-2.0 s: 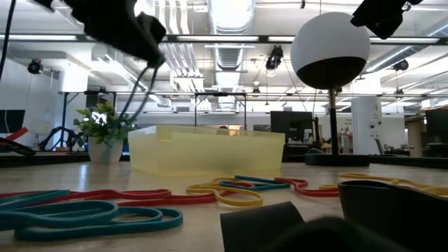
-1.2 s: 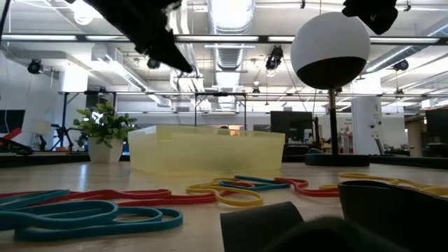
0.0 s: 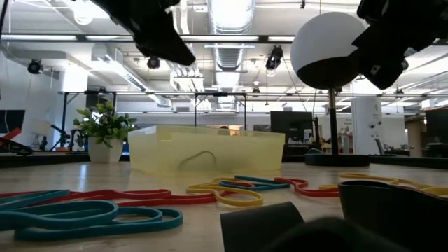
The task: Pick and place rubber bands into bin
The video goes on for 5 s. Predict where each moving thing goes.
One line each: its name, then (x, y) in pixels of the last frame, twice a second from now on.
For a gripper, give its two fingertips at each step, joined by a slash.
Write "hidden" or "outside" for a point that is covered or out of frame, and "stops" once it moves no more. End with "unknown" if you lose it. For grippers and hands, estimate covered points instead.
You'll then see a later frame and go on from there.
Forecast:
yellow rubber band: (382, 189) (382, 189) (382, 189) (382, 189) (379, 188) (384, 189) (391, 190) stops
robot's left gripper: (190, 64)/(192, 61) (186, 55)/(188, 51) (184, 65)/(186, 61) (178, 74)/(180, 71) stops
robot's right gripper: (352, 49)/(346, 61) (356, 80)/(346, 91) (374, 143)/(361, 150) (362, 166)/(355, 170) (359, 192)/(352, 194) (423, 205)/(407, 204) outside/(439, 203) outside outside outside outside

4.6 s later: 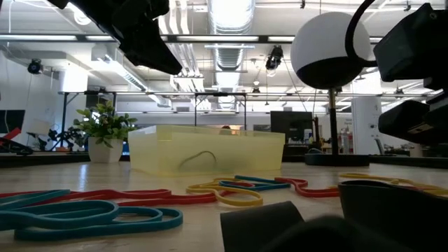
yellow rubber band: (392, 190) (392, 190) (392, 190) (392, 190) (392, 190) (393, 188) (396, 176) (389, 154) (335, 81) (275, 63) (230, 88)
robot's left gripper: (178, 72)/(179, 69) (178, 72)/(179, 69) (179, 71)/(181, 67) (180, 70)/(181, 67) (180, 70)/(181, 67) (180, 70)/(181, 67) (180, 71)/(181, 67) (180, 71)/(181, 67) (184, 66)/(185, 61) (187, 61)/(189, 55) (174, 40)/(175, 32)
robot's right gripper: outside outside outside outside outside outside (442, 187)/(442, 187) (385, 121)/(385, 121) (332, 35)/(332, 35) (273, 17)/(273, 17) (239, 55)/(239, 55)

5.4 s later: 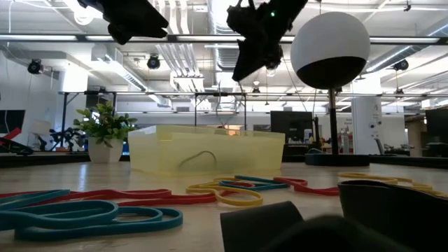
yellow rubber band: (230, 115) (242, 156) (245, 164) stops
yellow rubber band: (384, 181) (384, 181) (384, 181) (384, 181) (384, 181) (384, 181) (396, 182) (405, 183) (415, 184) (410, 173) (386, 143)
robot's left gripper: (165, 35)/(166, 26) (169, 46)/(170, 39) (171, 55)/(172, 49) (172, 60)/(173, 54) stops
robot's right gripper: (234, 81)/(234, 81) (242, 93)/(244, 98) (328, 122)/(320, 126) (365, 168)/(354, 170) (349, 163)/(339, 164) (351, 178)/(344, 179) (383, 189)/(370, 191) (410, 198)/(396, 196) (423, 200)/(416, 199) (425, 192)/(424, 192) (356, 121)/(356, 121)

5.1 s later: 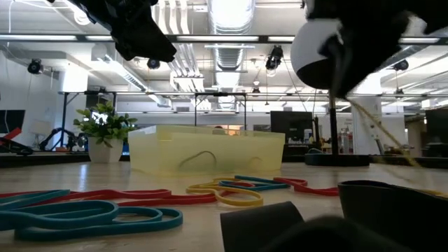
yellow rubber band: (382, 137) (272, 59) (242, 94) (239, 133) (237, 163) stops
robot's left gripper: (172, 59)/(174, 53) (173, 58)/(175, 52) (174, 55)/(175, 47) (174, 55)/(175, 47) (174, 55)/(175, 47) (154, 46)/(147, 31) (63, 79)/(36, 57) (56, 167)/(18, 163) (89, 168)/(59, 168) (138, 155)/(114, 154) (142, 188)/(114, 191)
robot's right gripper: (337, 101)/(337, 101) (261, 34)/(261, 34) (240, 61)/(240, 61) (236, 101)/(236, 101) (229, 98)/(234, 101) (259, 76)/(257, 81) (340, 63)/(332, 71) (390, 59)/(383, 69) (385, 60)/(379, 68) (383, 61)/(378, 69) (385, 65)/(380, 71)

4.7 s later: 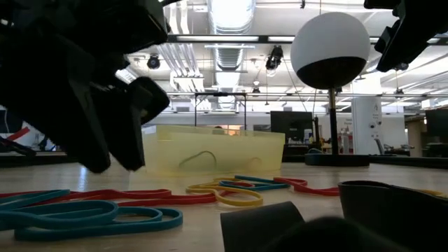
red rubber band: (84, 196) (84, 196) (84, 196) (84, 196) (84, 195) (88, 195) (128, 157) (197, 78) (208, 50) (207, 102) (199, 137)
teal rubber band: (28, 200) (28, 200) (28, 200) (28, 200) (28, 200) (28, 200) (65, 184) (164, 166) (188, 180) stops
robot's left gripper: (141, 169)/(113, 169) (142, 189)/(114, 193) (147, 175)/(130, 175) (139, 200)/(123, 203) (132, 207)/(119, 211) (139, 199)/(139, 199) (181, 118)/(181, 118) (211, 7)/(211, 7) (212, 3)/(212, 3) (203, 63)/(203, 63) (186, 94)/(187, 94)
robot's right gripper: (385, 64)/(379, 71) (385, 65)/(380, 72) (385, 65)/(380, 71) (385, 66)/(380, 72) (385, 67)/(381, 71) (385, 68)/(381, 73) (384, 70)/(380, 74) (381, 80)/(378, 82) (380, 88)/(377, 90) (373, 83)/(371, 85) (353, 67)/(352, 70)

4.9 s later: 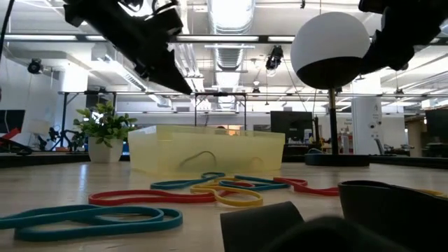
red rubber band: (199, 133) (199, 154) (199, 167) stops
robot's left gripper: (189, 91)/(189, 91) (166, 82)/(163, 76) (43, 74)/(27, 59) outside outside outside outside outside outside (53, 164)/(48, 170) (44, 179)/(28, 186)
robot's right gripper: (359, 71)/(357, 74) (344, 58)/(344, 62) (348, 71)/(348, 75) (351, 79)/(351, 82) (350, 78)/(350, 81) (349, 77)/(349, 80) (349, 76)/(349, 79) (347, 76)/(347, 78) (344, 73)/(344, 76) (342, 69)/(342, 72) (340, 67)/(340, 70)

